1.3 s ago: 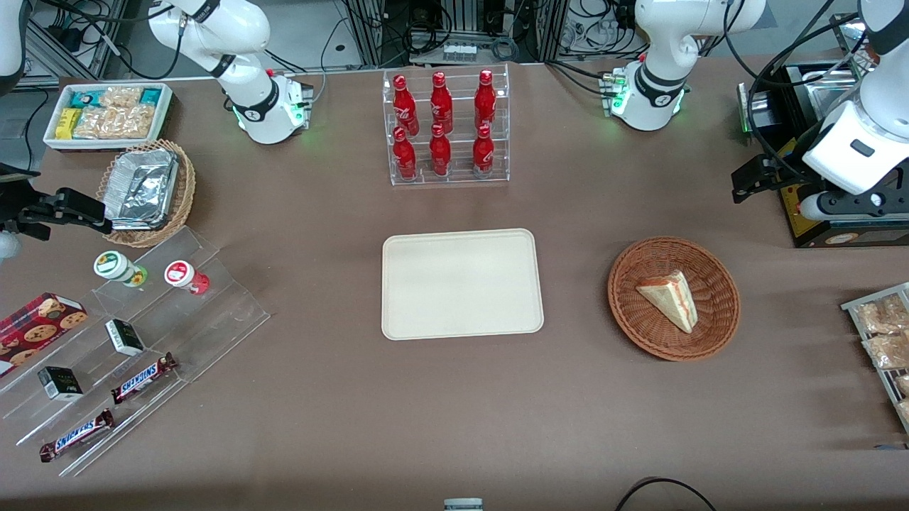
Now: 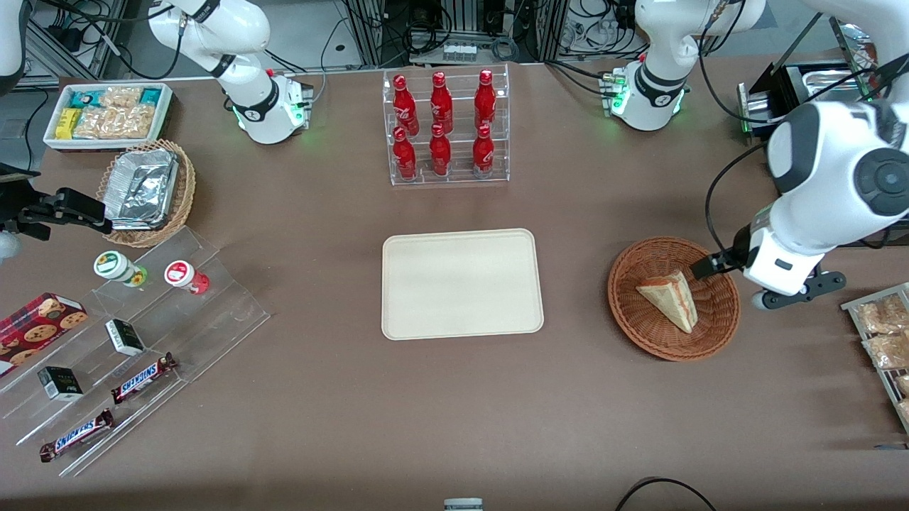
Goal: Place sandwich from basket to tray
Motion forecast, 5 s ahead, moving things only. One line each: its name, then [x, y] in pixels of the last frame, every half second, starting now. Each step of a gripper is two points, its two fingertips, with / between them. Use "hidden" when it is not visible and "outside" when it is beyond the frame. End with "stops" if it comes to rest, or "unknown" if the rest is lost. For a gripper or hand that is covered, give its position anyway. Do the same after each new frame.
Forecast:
triangular sandwich: [670, 299] [670, 299] [670, 299] [670, 299] [673, 302] [675, 300] [603, 292] [524, 289] [478, 286] [461, 280] [460, 277]
gripper: [697, 275]/[741, 261] [677, 290]/[712, 270] [665, 293]/[698, 274] [658, 295]/[690, 277] [667, 293]/[678, 286] [685, 284]/[691, 281] [596, 268]/[603, 266] [507, 258]/[514, 258] [469, 261]/[476, 261] [455, 257]/[461, 257] [439, 257]/[468, 259]

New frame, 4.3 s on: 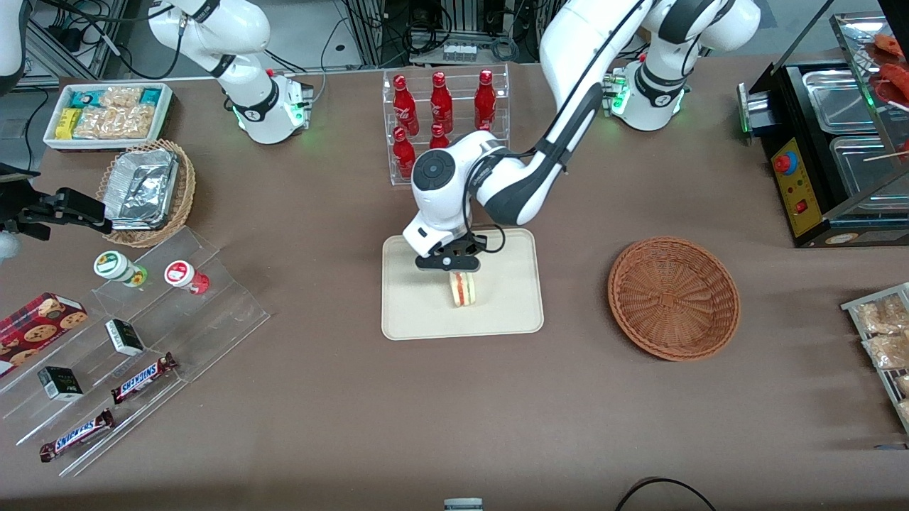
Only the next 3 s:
gripper: [457, 258]/[463, 258] [448, 256]/[464, 257] [444, 260]/[485, 257] [535, 257]/[583, 241] [646, 246]/[698, 230] [739, 221]/[797, 213] [766, 191]/[824, 190]

